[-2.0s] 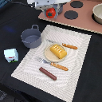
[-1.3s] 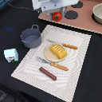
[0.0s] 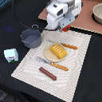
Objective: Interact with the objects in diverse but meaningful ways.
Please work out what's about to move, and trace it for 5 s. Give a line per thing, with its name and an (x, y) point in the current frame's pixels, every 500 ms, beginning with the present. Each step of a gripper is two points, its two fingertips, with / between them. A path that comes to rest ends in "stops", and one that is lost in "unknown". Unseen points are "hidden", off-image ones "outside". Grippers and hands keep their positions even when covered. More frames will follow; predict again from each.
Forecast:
red toy tomato: (66, 27) (64, 32) (64, 35) stops
gripper: (62, 29)/(68, 25) (60, 34)/(66, 30) (60, 37)/(66, 33) (59, 36)/(69, 30) (58, 29)/(68, 23) (49, 24)/(59, 18) (41, 21)/(52, 17) (39, 24)/(50, 19) (38, 28)/(49, 24) (37, 31)/(48, 27) (36, 33)/(47, 29)

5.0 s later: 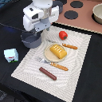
gray two-handled pot: (31, 38) (31, 38) (31, 38) (32, 38) (33, 39) (33, 39) (33, 34) (39, 25) (49, 18) (58, 12) (64, 11)
gripper: (36, 33)/(47, 28) (37, 35)/(47, 31) (37, 37)/(47, 32) (39, 36)/(44, 34) (41, 35)/(42, 35) (42, 36)/(42, 36) (43, 31)/(44, 31) (51, 21)/(52, 21) (61, 11)/(62, 11) (69, 7)/(69, 7) (73, 5)/(74, 5)

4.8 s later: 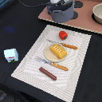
gray two-handled pot: (62, 11) (67, 10) (69, 10) (71, 9) (71, 10) stops
gripper: (72, 6)/(72, 6) (76, 4)/(76, 4) (78, 3)/(78, 2) (79, 2)/(79, 2) (79, 2)/(80, 2) (77, 4)/(77, 4) (75, 5)/(76, 5) (75, 6)/(75, 6) (75, 7)/(78, 4) outside outside

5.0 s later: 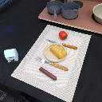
gripper: outside (80, 1)/outside outside (76, 2)/outside (70, 14)/(85, 11) (68, 24)/(81, 21) (65, 31)/(77, 28) (62, 32)/(74, 29) (60, 34)/(71, 31) (58, 36)/(69, 33) (59, 37)/(69, 34)

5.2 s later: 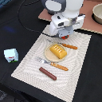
red toy tomato: (65, 35) (66, 35) (70, 30) (67, 27) (57, 34) (47, 42) (37, 50) (28, 60) (25, 67) (26, 69) (27, 69)
gripper: (61, 36)/(68, 34) (62, 36)/(69, 34) (65, 31)/(74, 30) (62, 26)/(72, 26) (53, 32)/(63, 33) (43, 40)/(54, 41) (33, 49)/(43, 51) (24, 60)/(33, 63) (22, 67)/(31, 70) (22, 67)/(33, 71) (18, 63)/(33, 68)

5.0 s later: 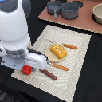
light blue milk carton: hidden (11, 55) (11, 55) (11, 55) (11, 55) (11, 56) (10, 56) (9, 56) (12, 56) (14, 54) (26, 46)
gripper: (18, 63)/(33, 68) (10, 54)/(26, 58) (3, 47)/(20, 47) (1, 47)/(18, 44) (2, 48)/(19, 45) (3, 51)/(19, 47) outside/(15, 52) outside/(15, 54) (4, 55)/(18, 52) (9, 53)/(19, 50) (19, 48)/(29, 45)

